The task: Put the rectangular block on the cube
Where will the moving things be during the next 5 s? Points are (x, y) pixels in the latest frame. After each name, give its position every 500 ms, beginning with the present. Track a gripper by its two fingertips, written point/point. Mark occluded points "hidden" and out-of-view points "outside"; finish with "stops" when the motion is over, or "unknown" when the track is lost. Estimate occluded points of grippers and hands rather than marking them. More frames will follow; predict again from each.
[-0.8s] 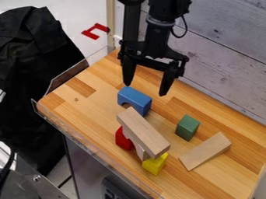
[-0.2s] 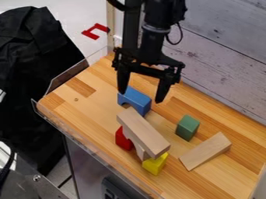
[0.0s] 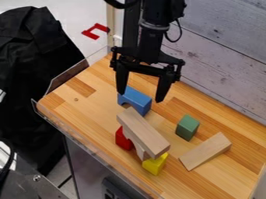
wooden rectangular block: (143, 133) (143, 133) (143, 133) (143, 133) (143, 133) (143, 133) (151, 129) (161, 123) (173, 120) (189, 119) (199, 120)
black robot gripper: (121, 94)/(159, 102) (123, 117)/(159, 115) (127, 123)/(162, 118) (124, 132)/(157, 124) (126, 141)/(157, 129) (130, 147)/(160, 132) (141, 141)/(167, 127) (153, 132)/(174, 121) (168, 127)/(186, 117) (188, 127)/(203, 118) (201, 129)/(213, 120)

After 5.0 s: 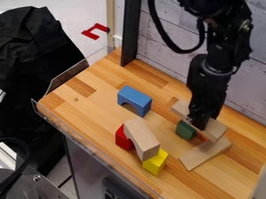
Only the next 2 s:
wooden rectangular block: (199, 120) (194, 119) (191, 119) (190, 121) (191, 122)
black robot gripper: (201, 129)/(213, 120) (195, 129)/(207, 118) (193, 128)/(204, 117) (192, 130)/(208, 114) (190, 130)/(209, 112)

